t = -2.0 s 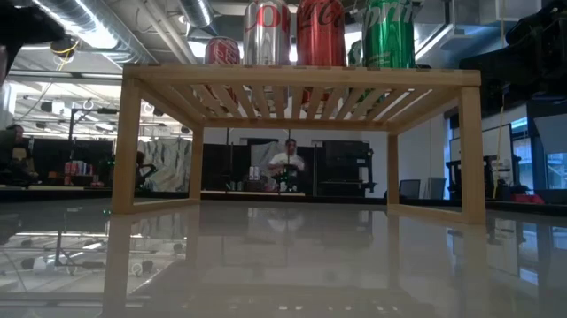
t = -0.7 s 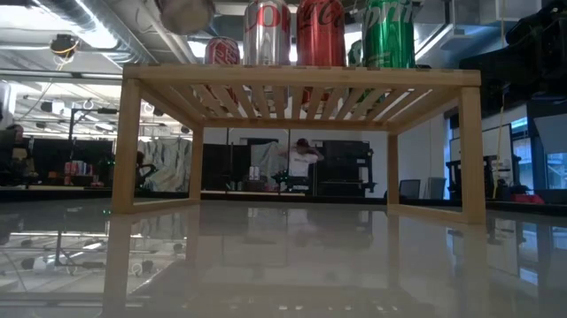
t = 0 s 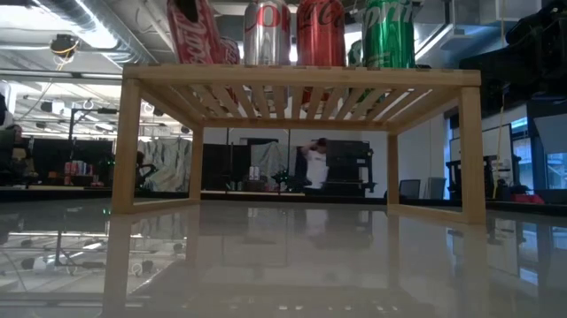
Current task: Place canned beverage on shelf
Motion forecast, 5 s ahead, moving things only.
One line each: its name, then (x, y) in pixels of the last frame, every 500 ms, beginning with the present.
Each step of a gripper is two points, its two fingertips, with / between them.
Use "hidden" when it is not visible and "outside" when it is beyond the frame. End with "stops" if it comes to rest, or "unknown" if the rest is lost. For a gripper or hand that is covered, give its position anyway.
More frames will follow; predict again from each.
red Coca-Cola can with white lettering: (194, 28) (195, 29) (196, 29) (199, 29) (200, 29) (204, 29) stops
left gripper: (194, 22)/(190, 29) (195, 21)/(191, 29) (196, 20)/(192, 28) (200, 20)/(195, 28) (200, 19)/(196, 27) (200, 17)/(197, 27) (200, 17)/(196, 27) outside outside outside (134, 19)/(113, 31)

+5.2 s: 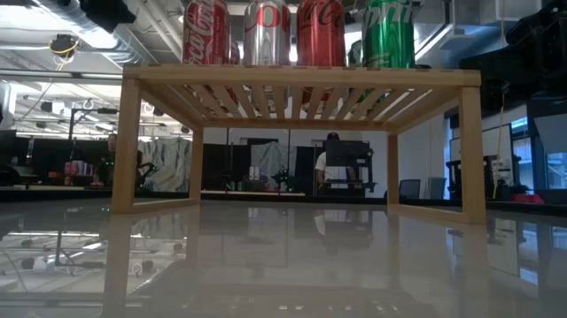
left gripper: (134, 19)/(113, 31) (126, 25)/(105, 47) (119, 30)/(97, 63) (129, 47)/(111, 81) (140, 64)/(124, 99) stops

